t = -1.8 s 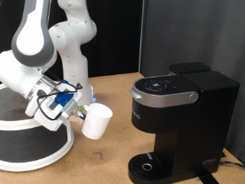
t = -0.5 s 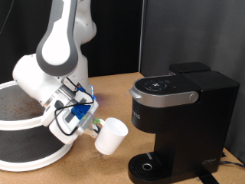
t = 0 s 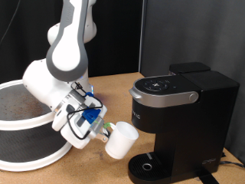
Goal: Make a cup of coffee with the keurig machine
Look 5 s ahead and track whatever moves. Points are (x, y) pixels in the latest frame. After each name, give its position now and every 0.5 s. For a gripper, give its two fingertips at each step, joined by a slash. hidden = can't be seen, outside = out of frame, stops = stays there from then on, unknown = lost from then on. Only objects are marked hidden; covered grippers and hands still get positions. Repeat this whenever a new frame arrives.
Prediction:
white mug with green-taped handle: (121, 140) (134, 143) (142, 145) (144, 148) (146, 150) (147, 155) (147, 158) stops
robot gripper: (107, 139)/(110, 135) (120, 143)/(122, 138) (129, 144)/(131, 140) (131, 147)/(133, 143) (133, 150)/(135, 146) (133, 154)/(135, 146) (129, 157)/(132, 141) (119, 147)/(123, 128) (112, 131)/(115, 112) (121, 112)/(122, 95) (129, 86)/(128, 71)

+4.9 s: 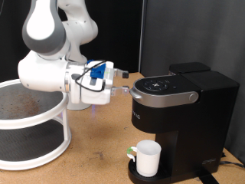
robot gripper: (127, 90)/(127, 75) (134, 69)/(131, 57) (141, 48)/(135, 40) (152, 35)/(141, 31) (167, 37)/(148, 37) (176, 37)/(154, 37) (178, 41)/(154, 41) (177, 53)/(154, 50) (175, 68)/(154, 61) (170, 75)/(159, 71) (162, 83)/(158, 82)

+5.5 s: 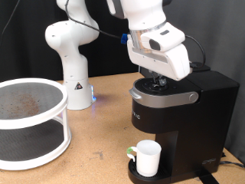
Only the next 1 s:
robot gripper: (162, 84)/(158, 82) (158, 84)/(154, 83) (154, 85)/(151, 83)

